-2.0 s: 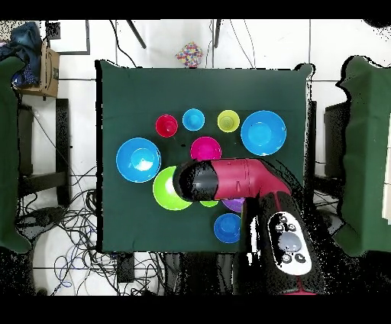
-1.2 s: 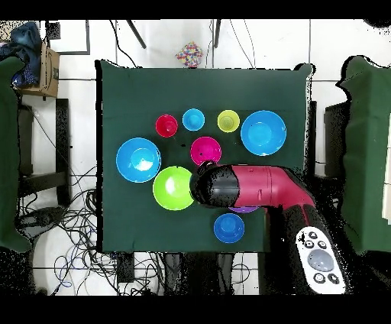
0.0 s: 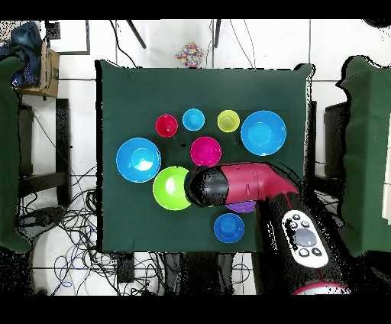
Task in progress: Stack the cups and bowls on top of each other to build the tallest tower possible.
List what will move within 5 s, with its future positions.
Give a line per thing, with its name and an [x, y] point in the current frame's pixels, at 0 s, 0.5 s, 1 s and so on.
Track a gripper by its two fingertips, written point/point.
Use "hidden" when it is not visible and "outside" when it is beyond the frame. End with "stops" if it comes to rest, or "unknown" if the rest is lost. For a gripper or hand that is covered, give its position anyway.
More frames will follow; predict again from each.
large green bowl: [174, 188] [174, 188] [182, 187] [187, 186] [190, 187] [190, 188] [188, 188] [182, 190] [173, 193] stops
gripper: [205, 177]/[216, 183] [200, 182]/[211, 187] [200, 191]/[210, 195] [200, 188]/[210, 191] [201, 187]/[211, 190] [202, 188]/[212, 191] [204, 185]/[215, 189] [209, 177]/[219, 181] [212, 172]/[222, 177] stops

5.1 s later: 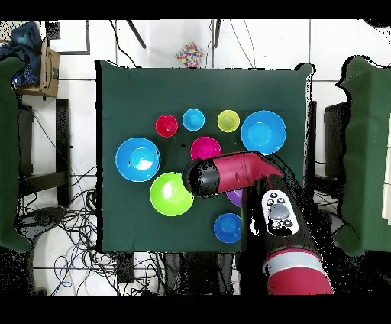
gripper: [211, 172]/[222, 177] [212, 169]/[223, 175] [210, 170]/[221, 175] [203, 170]/[214, 175] [201, 170]/[212, 174] [199, 174]/[210, 179] [197, 182]/[208, 186] [196, 185]/[206, 189] [198, 186]/[209, 190] [202, 187]/[212, 191] [203, 187]/[213, 192]

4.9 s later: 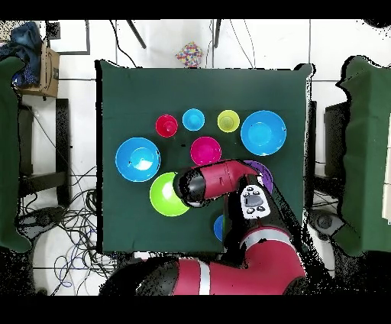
gripper: [203, 187]/[213, 192] [203, 187]/[213, 192] [203, 186]/[213, 190] [203, 186]/[213, 190] [203, 186]/[213, 190] [203, 186]/[213, 190] [203, 186]/[213, 190] [203, 186]/[213, 190] [202, 181]/[212, 185] [202, 176]/[212, 181] [202, 172]/[212, 177]

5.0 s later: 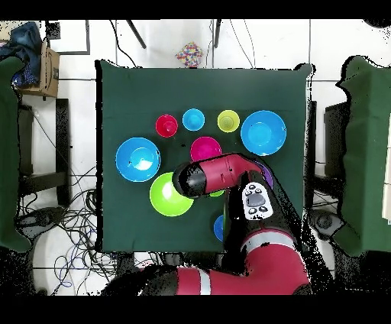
gripper: [202, 172]/[212, 177] [202, 170]/[212, 174] [203, 170]/[213, 174] [203, 169]/[214, 174] [204, 167]/[215, 171] [205, 165]/[216, 169] [207, 164]/[215, 168] [211, 165]/[211, 165] [211, 165]/[211, 165] [209, 169]/[209, 169] [209, 172]/[209, 172]

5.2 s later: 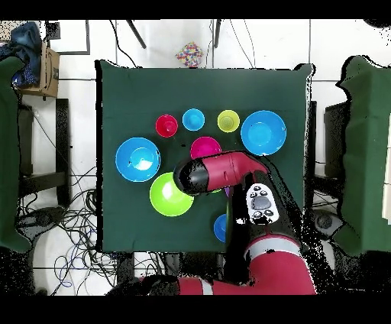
gripper: [209, 172]/[209, 172] [208, 172]/[208, 172] [207, 172]/[208, 172] [202, 170]/[213, 174] [202, 171]/[212, 176] [201, 175]/[211, 180] [200, 180]/[210, 185] [200, 180]/[210, 185] [199, 180]/[209, 185] [199, 180]/[209, 185] [205, 182]/[205, 182]

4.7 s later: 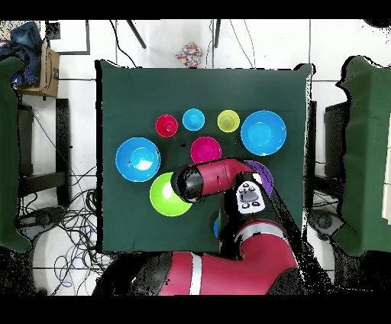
small green bowl: hidden [214, 184] [214, 185] [214, 185] [215, 182] hidden hidden [211, 169] [207, 171] [196, 172] [178, 171]
gripper: [199, 180]/[209, 185] [205, 183]/[205, 183] [206, 183]/[206, 183] [207, 183]/[207, 183] [207, 181]/[207, 181] [208, 172]/[208, 172] [207, 166]/[207, 166] [203, 164]/[203, 164] [200, 166]/[200, 166] [187, 167]/[187, 167] [169, 165]/[169, 165]

